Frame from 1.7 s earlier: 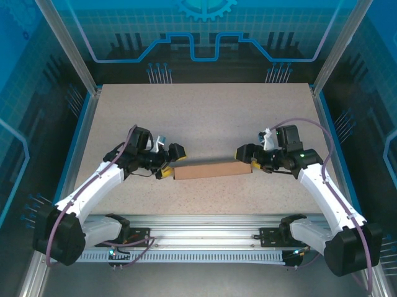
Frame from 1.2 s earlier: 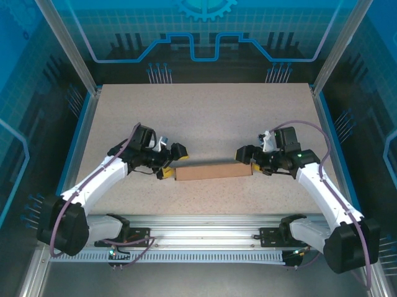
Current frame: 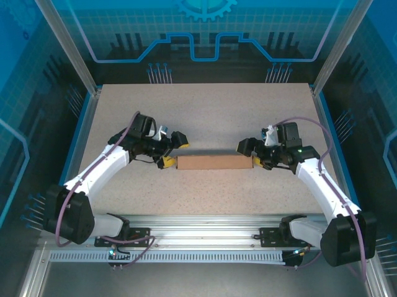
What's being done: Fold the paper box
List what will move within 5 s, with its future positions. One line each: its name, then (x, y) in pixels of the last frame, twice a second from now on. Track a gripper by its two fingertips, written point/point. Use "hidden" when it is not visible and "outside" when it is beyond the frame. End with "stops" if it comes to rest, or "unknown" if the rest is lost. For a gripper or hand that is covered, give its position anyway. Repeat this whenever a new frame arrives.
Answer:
brown cardboard box: (215, 162) (215, 160) (215, 159) (215, 158) (215, 157) (215, 151) stops
robot's left gripper: (176, 161)/(189, 146) (177, 160)/(190, 145) (177, 159)/(189, 144) (177, 159)/(188, 143) (178, 157)/(188, 141) (176, 153)/(186, 136) (174, 148)/(184, 132) (160, 137)/(175, 130) (164, 141)/(179, 142) (166, 139)/(178, 143) (171, 140)/(179, 142)
robot's right gripper: (237, 150)/(251, 159) (237, 145)/(251, 155) (237, 145)/(251, 155) (238, 142)/(251, 153) (240, 138)/(253, 149) (245, 132)/(256, 144) (246, 128)/(259, 135) (253, 129)/(264, 129) (248, 134)/(258, 132) (250, 135)/(259, 133) (252, 137)/(258, 136)

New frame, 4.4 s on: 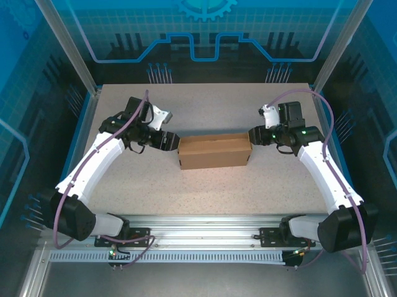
robot's left gripper: (165, 140)/(178, 143) (170, 139)/(179, 142) (173, 139)/(179, 141) (173, 142)/(177, 143) (174, 143)/(177, 143) (174, 142)/(177, 142) (173, 142)/(176, 142) (172, 148)/(175, 148) (172, 148)/(176, 148) (172, 146)/(177, 146) (170, 143)/(177, 143)
robot's right gripper: (250, 135)/(259, 133) (252, 137)/(259, 136) (253, 137)/(257, 136) (252, 137)/(254, 137) (250, 137)/(251, 137) (249, 136)/(250, 136) (247, 139)/(248, 139) (247, 146)/(247, 146) (245, 137)/(249, 137) (237, 134)/(238, 134) (237, 141)/(238, 141)

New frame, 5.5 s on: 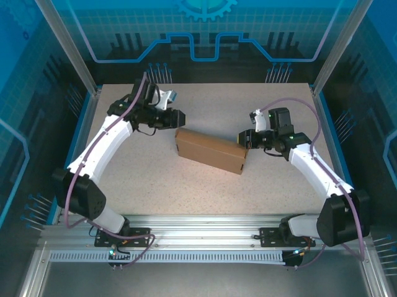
robot's left gripper: (179, 123)/(186, 122) (185, 121)/(191, 120) (186, 128)/(191, 128) (185, 132)/(190, 132) (186, 131)/(191, 130) (183, 126)/(193, 125) (165, 133)/(179, 134) (160, 144)/(174, 148) (161, 147)/(175, 151) stops
robot's right gripper: (237, 138)/(239, 138) (233, 137)/(234, 137) (233, 144)/(234, 144) (233, 149)/(233, 149) (234, 147)/(234, 147) (220, 136)/(233, 128) (210, 146)/(223, 133) (206, 151)/(217, 134) (207, 152)/(214, 139) (206, 154)/(211, 144) (204, 154)/(209, 144)

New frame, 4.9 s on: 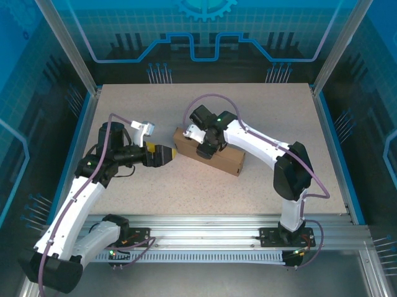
brown cardboard box: (209, 151) (214, 143) (212, 142) (209, 146) (208, 152) (208, 155) stops
robot's left gripper: (162, 148)/(175, 152) (161, 148)/(174, 152) (161, 148)/(174, 152) (161, 148)/(174, 152) (160, 148)/(174, 153) (160, 148)/(174, 153) (159, 147)/(173, 152) (141, 149)/(161, 147) (131, 147)/(153, 147) (128, 141)/(149, 141) (132, 141)/(152, 141)
robot's right gripper: (204, 154)/(209, 144) (209, 146)/(215, 137) (210, 146)/(214, 136) (206, 153)/(211, 140) (203, 160)/(209, 145) (201, 167)/(209, 150) (196, 174)/(207, 158) (209, 165)/(227, 152) (219, 163)/(238, 154) (234, 155)/(255, 150) (259, 144)/(281, 145)

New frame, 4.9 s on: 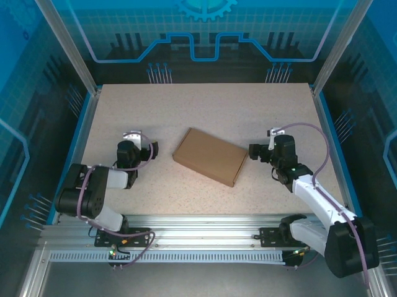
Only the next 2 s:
robot's right gripper: (254, 145)/(276, 145) (268, 140)/(290, 142) (266, 138)/(288, 137) (262, 138)/(284, 136) (258, 140)/(278, 137)

